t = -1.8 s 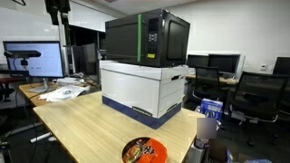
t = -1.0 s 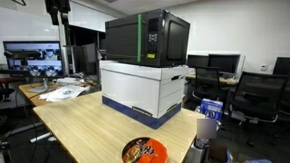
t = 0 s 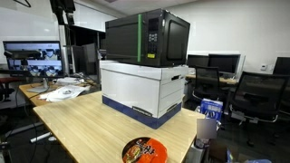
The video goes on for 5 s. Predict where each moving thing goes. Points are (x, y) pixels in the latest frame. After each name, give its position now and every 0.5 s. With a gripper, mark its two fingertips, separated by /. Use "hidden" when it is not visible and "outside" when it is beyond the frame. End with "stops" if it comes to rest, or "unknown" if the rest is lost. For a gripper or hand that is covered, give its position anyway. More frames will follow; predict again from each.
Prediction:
black microwave door with green handle: (126, 39) (126, 39) (126, 39) (126, 39) (126, 39) (126, 39) (126, 39) (126, 39) (125, 39) (123, 39) (118, 38)
gripper: (71, 25)/(63, 25) (96, 29)/(86, 29) (118, 33)/(104, 36) (130, 34)/(116, 37) (136, 36)/(123, 39) (142, 37)/(130, 39) (145, 37)/(136, 39) (144, 39)/(140, 39) (144, 38)/(140, 39) (140, 37)/(137, 38) (127, 35)/(125, 36)

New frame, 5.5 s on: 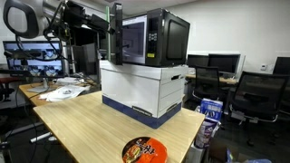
black microwave door with green handle: (114, 36) (110, 36) (106, 35) (103, 35) (103, 35) (103, 35) (102, 35) (101, 35) (101, 35) (99, 35) (92, 35)
gripper: (116, 34)/(116, 34) (109, 34)/(108, 35) (100, 31)/(99, 35) (95, 24)/(96, 30) (95, 13)/(96, 24) (96, 2)/(98, 16) outside/(97, 5) outside (124, 6)/(124, 13) (122, 30)/(122, 31) (108, 33)/(108, 33)

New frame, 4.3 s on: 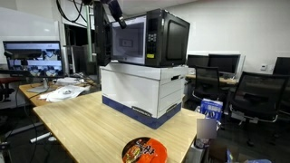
black microwave door with green handle: (101, 35) (95, 35) (88, 35) (82, 36) (77, 37) stops
gripper: (125, 26)/(125, 28) (113, 33)/(113, 33) (96, 30)/(96, 30) (89, 26)/(89, 26) (78, 28)/(78, 28) (68, 34)/(68, 34) (87, 41)/(84, 41) (102, 47)/(93, 48) (106, 51)/(96, 52) (95, 50)/(83, 49) (86, 49)/(73, 48)

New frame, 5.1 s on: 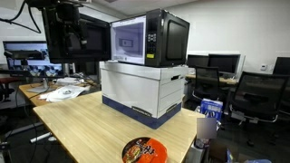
gripper: (84, 50)/(71, 48) (76, 49)/(62, 45) (72, 49)/(58, 45) (67, 50)/(52, 45) (68, 49)/(53, 45) (81, 49)/(67, 48) (103, 54)/(89, 55) (115, 66)/(101, 68) (125, 76)/(109, 80) (133, 80)/(115, 86) (132, 77)/(115, 82)

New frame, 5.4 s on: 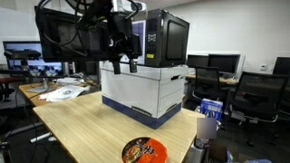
red and black instant noodle bowl: (145, 153) (145, 153) (145, 153) (145, 153) (145, 153) (145, 153) (145, 153) (145, 154) (146, 154) (147, 154) (154, 156)
gripper: (133, 73)/(119, 75) (142, 80)/(126, 80) (144, 89)/(128, 90) (143, 91)/(127, 92) (141, 107)/(123, 105) (145, 130)/(127, 124) (140, 141)/(123, 135) (136, 147)/(118, 141) (141, 150)/(122, 147) (149, 159)/(128, 157) (151, 161)/(133, 161)

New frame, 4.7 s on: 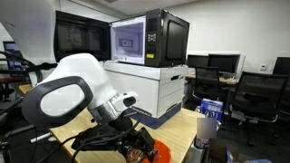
red and black instant noodle bowl: (148, 155) (158, 158) (167, 160) (170, 161) (165, 160) (154, 157) (150, 157) stops
gripper: (151, 160)/(130, 159) (152, 161)/(138, 161) (152, 160)/(147, 160) (153, 160)/(151, 160) (151, 156)/(149, 157) (144, 141)/(142, 141) (147, 130)/(143, 132) (146, 139)/(130, 145) (129, 150)/(103, 154) (124, 142)/(102, 144) (129, 142)/(108, 143)

